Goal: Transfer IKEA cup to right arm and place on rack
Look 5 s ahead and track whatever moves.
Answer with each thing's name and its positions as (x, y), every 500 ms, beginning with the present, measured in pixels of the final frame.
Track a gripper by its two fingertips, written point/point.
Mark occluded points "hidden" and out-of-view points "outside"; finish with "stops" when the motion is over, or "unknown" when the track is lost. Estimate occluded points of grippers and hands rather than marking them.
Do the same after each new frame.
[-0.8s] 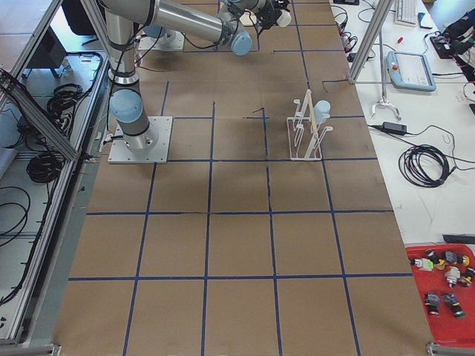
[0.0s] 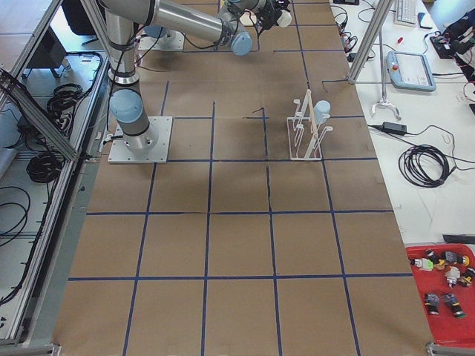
white IKEA cup: (284, 19) (297, 23) (311, 29) (329, 46) (340, 65) (340, 86) (339, 106) (337, 119) (335, 123) (334, 125) (331, 128)
robot's left gripper: (280, 9)/(269, 10) outside outside outside outside outside outside outside stops
robot's right gripper: (289, 14)/(279, 25) (297, 15)/(287, 27) (318, 24)/(310, 39) (335, 44)/(331, 61) (351, 68)/(353, 82) (358, 97)/(362, 109) (351, 103)/(354, 115) (339, 113)/(342, 125) (338, 120)/(340, 132) (337, 120)/(339, 132) (335, 116)/(338, 132)

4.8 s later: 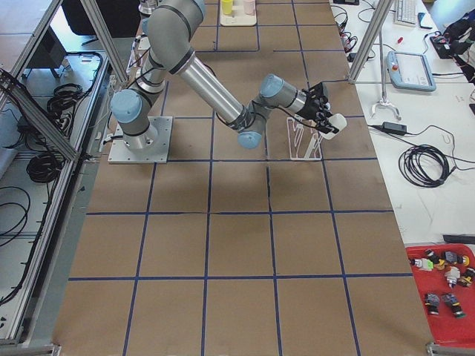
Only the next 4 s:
white IKEA cup: (333, 126) (329, 131) stops
robot's right gripper: (336, 118)/(338, 132) (337, 110)/(340, 126) (335, 88)/(339, 104) (321, 57)/(326, 73) (290, 40)/(291, 57) (264, 43)/(263, 59) (261, 43)/(260, 58) stops

